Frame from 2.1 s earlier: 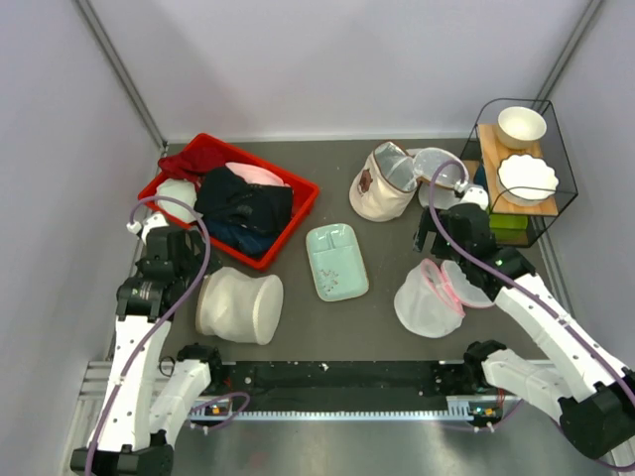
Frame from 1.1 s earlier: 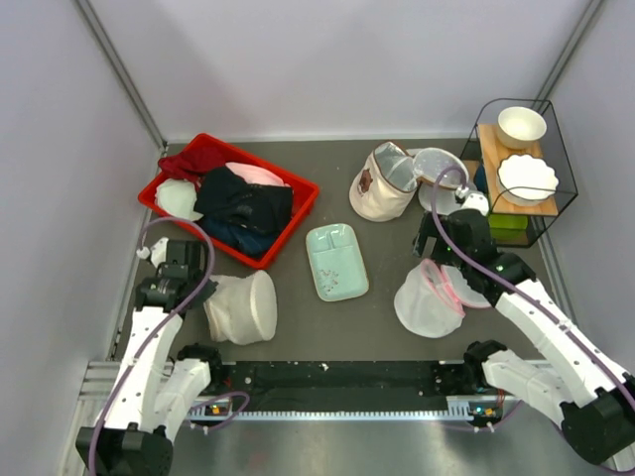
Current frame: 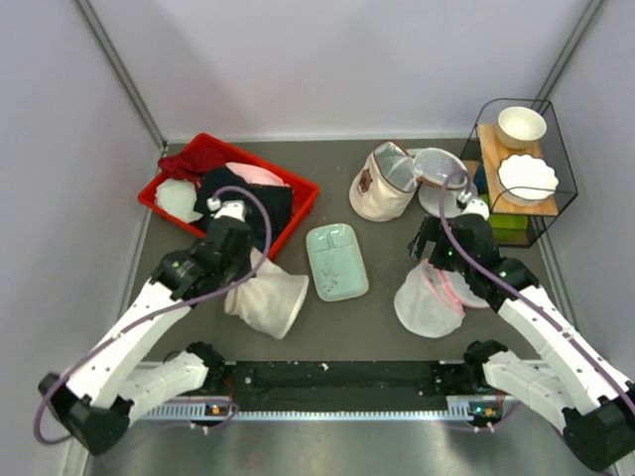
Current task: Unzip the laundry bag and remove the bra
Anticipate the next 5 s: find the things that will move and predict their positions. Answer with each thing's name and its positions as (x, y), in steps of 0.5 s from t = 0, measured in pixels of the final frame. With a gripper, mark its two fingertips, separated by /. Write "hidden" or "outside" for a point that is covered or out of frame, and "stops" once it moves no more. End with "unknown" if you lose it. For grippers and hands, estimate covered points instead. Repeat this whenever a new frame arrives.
cream zippered laundry bag: (266, 295) (297, 316) (310, 330) stops
robot's left gripper: (247, 266)/(247, 266) (292, 268)/(319, 274) (236, 249)/(272, 243) (242, 278)/(274, 274) (279, 288)/(303, 292) (302, 300)/(315, 299) (303, 295)/(312, 293) (291, 273)/(305, 273) (301, 292)/(313, 287) (298, 289)/(311, 285) (302, 295)/(315, 290)
robot's right gripper: (410, 246)/(443, 253) (416, 240)/(449, 249) (381, 247)/(412, 251) (336, 299)/(357, 284) (330, 323)/(344, 304) (330, 309)/(330, 309) stops

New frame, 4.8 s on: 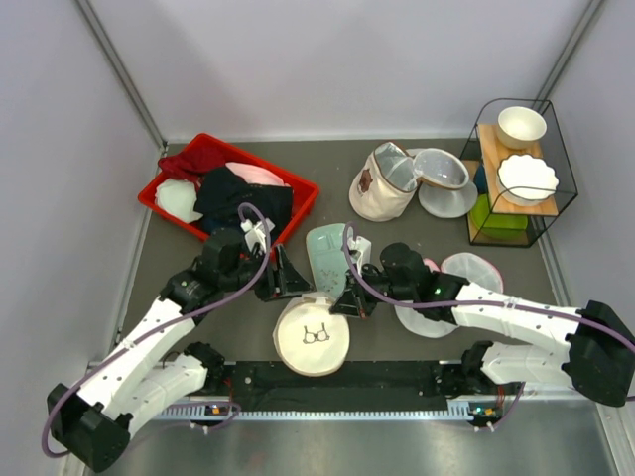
cream zippered laundry bag: (312, 334) (312, 334) (311, 336) (311, 336) (320, 329) (320, 324) (320, 319) (321, 308) (329, 304) (315, 305) (320, 297)
robot's left gripper: (301, 293)/(314, 288) (304, 298)/(316, 293) (306, 302)/(313, 299) (310, 300)/(310, 300) (296, 290)/(296, 290) (291, 283)/(291, 283) (294, 279)/(294, 279) (292, 277)/(292, 277) (295, 269)/(295, 269) (297, 260)/(297, 260) (295, 259)/(295, 259)
robot's right gripper: (331, 310)/(331, 309) (330, 310)/(331, 309) (329, 312)/(329, 312) (330, 312)/(330, 312) (354, 295)/(355, 294) (350, 306)/(372, 290) (316, 290)/(334, 262) (312, 282)/(312, 282) (348, 282)/(352, 279) (327, 271)/(350, 247) (322, 274)/(322, 274)

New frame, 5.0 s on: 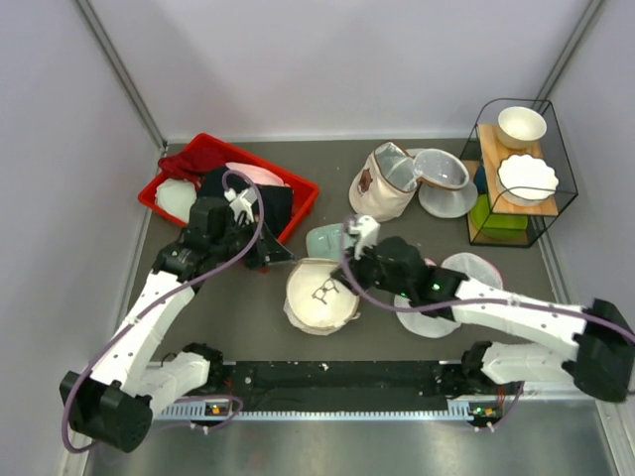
cream zippered laundry bag: (321, 297) (327, 284) (328, 284) (327, 279) (326, 265) (298, 271) (273, 291) (272, 294) (273, 295) (276, 294) (294, 294)
robot's left gripper: (293, 257)/(293, 257) (293, 252)/(293, 252) (294, 248)/(294, 248) (298, 245)/(298, 245) (280, 235)/(280, 235) (264, 238)/(264, 238) (265, 243)/(265, 243) (267, 246)/(267, 246) (267, 248)/(267, 248) (266, 248)/(266, 248) (270, 253)/(270, 253)
robot's right gripper: (334, 271)/(334, 271) (342, 275)/(367, 258) (315, 253)/(337, 224) (310, 251)/(311, 250) (339, 244)/(340, 244) (321, 252)/(321, 252) (294, 280)/(318, 272) (267, 281)/(282, 264) (283, 275)/(305, 253) (281, 265)/(281, 264) (313, 269)/(313, 269)

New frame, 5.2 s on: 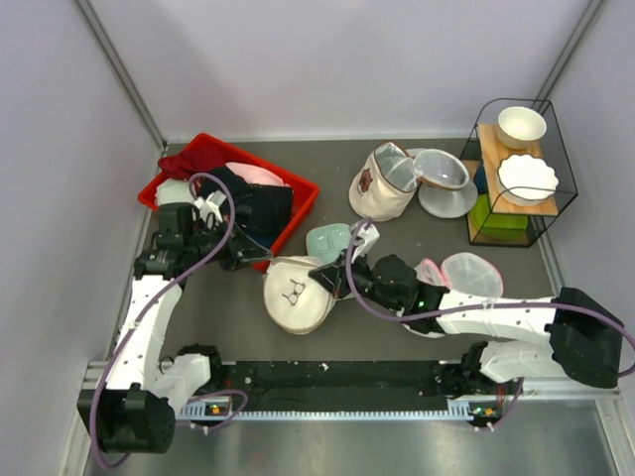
cream zippered laundry bag: (300, 295) (292, 288) (292, 286) (292, 286) (292, 286) (291, 285) (291, 283) (282, 284) (275, 290) (283, 300) (283, 297)
white bra: hidden hidden hidden hidden hidden hidden (288, 282) (291, 286) (297, 292) (303, 297) (306, 298)
robot's left gripper: (270, 254)/(270, 254) (227, 241)/(249, 234) (238, 275)/(261, 275) (277, 283)/(303, 289) (286, 271)/(311, 273) (291, 267)/(291, 267) (270, 259)/(270, 259) (250, 251)/(250, 251) (200, 251)/(200, 251) (228, 279)/(228, 279) (225, 272)/(233, 269)
robot's right gripper: (311, 270)/(312, 270) (280, 265)/(289, 262) (338, 248)/(363, 243) (369, 263)/(398, 263) (369, 263)/(399, 263) (364, 265)/(394, 265) (307, 278)/(335, 271) (318, 279)/(318, 279) (323, 271)/(323, 271) (325, 281)/(325, 281) (330, 290)/(330, 290)

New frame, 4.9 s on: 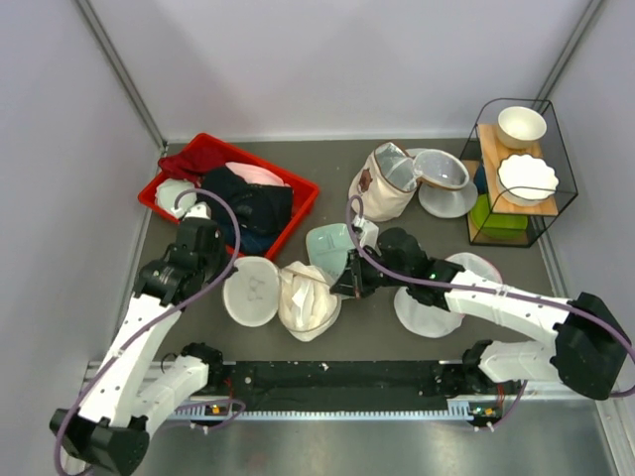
white bra: (307, 298) (305, 298) (304, 297) (304, 290) (290, 244) (235, 195) (226, 170) (231, 157) (220, 183) (216, 192) (215, 193)
robot's left gripper: (231, 266)/(231, 266) (219, 251)/(248, 244) (275, 284)/(303, 287) (299, 283)/(299, 283) (275, 233)/(275, 233) (216, 171)/(216, 171) (218, 142)/(218, 142) (209, 117)/(209, 117) (195, 211)/(195, 211) (184, 217)/(192, 206) (172, 195)/(193, 174)
robot's right gripper: (331, 290)/(331, 290) (326, 287)/(326, 287) (323, 274)/(323, 274) (325, 273)/(325, 273) (324, 276)/(324, 276) (327, 278)/(327, 278) (324, 281)/(324, 281) (319, 283)/(319, 283) stops

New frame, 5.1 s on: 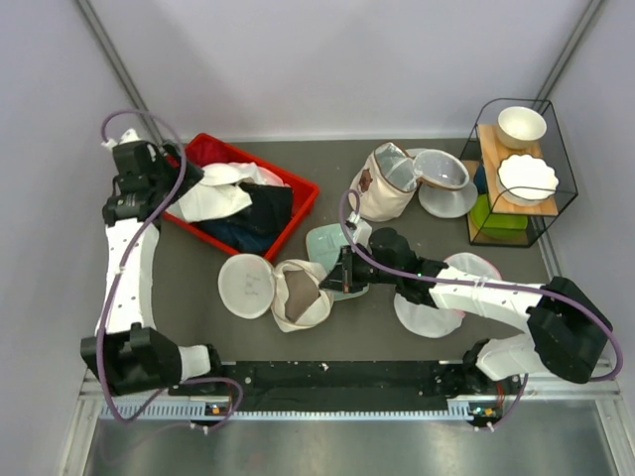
cream zippered laundry bag: (276, 292) (276, 292) (276, 292) (276, 292) (277, 292) (280, 291) (285, 287) (298, 291) (299, 298) (292, 302) (292, 300)
taupe bra: (301, 295) (301, 295) (301, 295) (301, 295) (301, 295) (303, 296) (305, 294) (305, 296) (301, 304) (293, 307) (291, 304)
robot's left gripper: (179, 190)/(200, 171) (211, 184)/(214, 182) (204, 202)/(208, 199) (202, 187)/(220, 176) (273, 258)/(284, 256) (301, 286)/(311, 285) (304, 282)/(325, 278) (312, 283)/(312, 283) (311, 287)/(311, 287) (297, 284)/(297, 284) (302, 296)/(302, 296)
robot's right gripper: (320, 285)/(320, 285) (320, 286)/(320, 286) (319, 286)/(319, 286) (319, 286)/(319, 286) (323, 286)/(323, 286) (328, 284)/(328, 284) (333, 281)/(333, 281) (335, 282)/(335, 282) (333, 282)/(333, 282) (324, 283)/(324, 283) (340, 278)/(340, 278)

